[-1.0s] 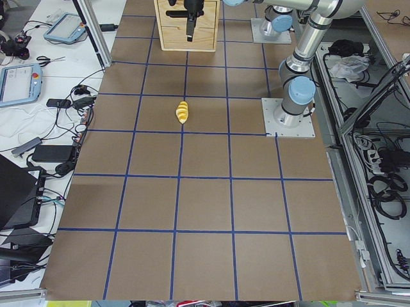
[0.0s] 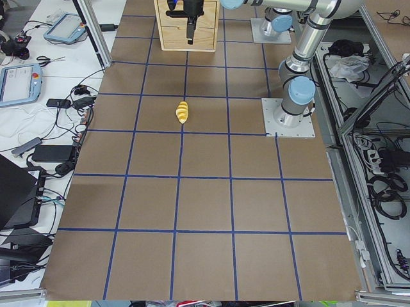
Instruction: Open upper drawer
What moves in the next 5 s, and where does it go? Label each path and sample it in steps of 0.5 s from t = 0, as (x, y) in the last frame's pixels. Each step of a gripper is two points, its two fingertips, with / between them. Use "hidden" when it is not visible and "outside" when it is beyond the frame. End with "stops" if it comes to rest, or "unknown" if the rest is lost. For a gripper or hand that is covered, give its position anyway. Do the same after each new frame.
black two-finger gripper: (190, 44)/(190, 42) (189, 45)/(189, 42) (187, 46)/(187, 43) (183, 38)/(183, 35) (180, 30)/(180, 27) (182, 29)/(182, 27) (183, 30)/(183, 28) (184, 30)/(184, 28) (184, 32)/(184, 30) (184, 34)/(184, 32) (182, 36)/(182, 34)

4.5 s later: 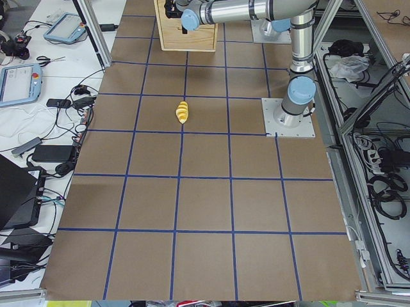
wooden upper drawer with black handle: (187, 12) (187, 13) (187, 15) (186, 18) (186, 22) (186, 25) (185, 28) stops
black two-finger gripper: (184, 34)/(184, 32) (182, 36)/(182, 34) (180, 39)/(180, 37) (178, 42)/(178, 40) (178, 46)/(177, 44) (178, 50)/(177, 48) (178, 54)/(176, 52) (179, 55)/(177, 53) (181, 54)/(178, 51) (183, 50)/(181, 48) (187, 45)/(186, 42)

